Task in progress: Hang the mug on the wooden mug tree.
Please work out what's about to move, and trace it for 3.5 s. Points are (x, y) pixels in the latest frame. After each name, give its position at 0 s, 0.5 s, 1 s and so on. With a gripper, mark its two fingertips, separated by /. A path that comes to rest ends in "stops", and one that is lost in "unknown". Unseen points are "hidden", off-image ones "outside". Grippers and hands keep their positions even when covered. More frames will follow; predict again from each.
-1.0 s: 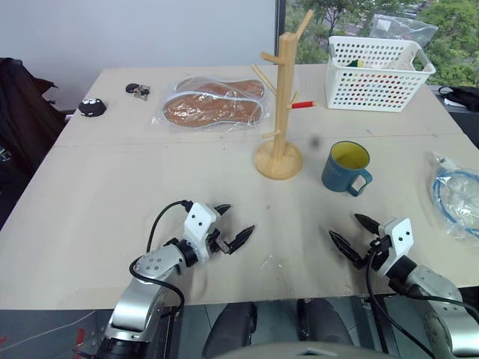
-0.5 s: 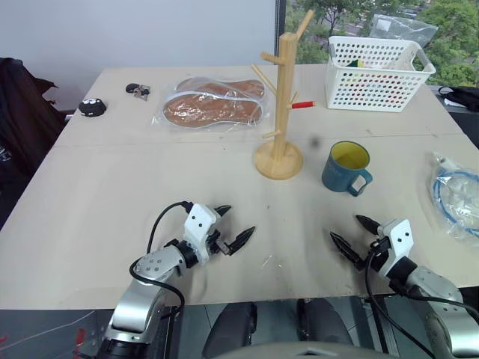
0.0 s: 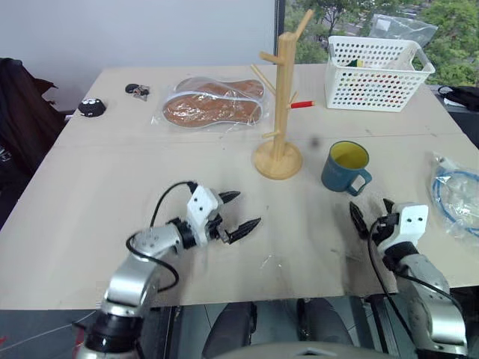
blue mug with yellow interior: (346, 167) (346, 167) (346, 167) (335, 152) (323, 137) (313, 127) (301, 133) (296, 133)
left gripper: (241, 192)/(261, 218) (263, 181)/(278, 216) (272, 170)/(289, 207) (260, 160)/(283, 192) (247, 149)/(277, 177) (234, 140)/(270, 162) (229, 138)/(266, 160) (235, 175)/(265, 195)
right gripper: (350, 201)/(383, 198) (350, 187)/(386, 188) (350, 187)/(385, 187) (338, 157)/(361, 154) (327, 127)/(338, 121) (315, 104)/(317, 96) (308, 109)/(310, 86) (338, 165)/(352, 135)

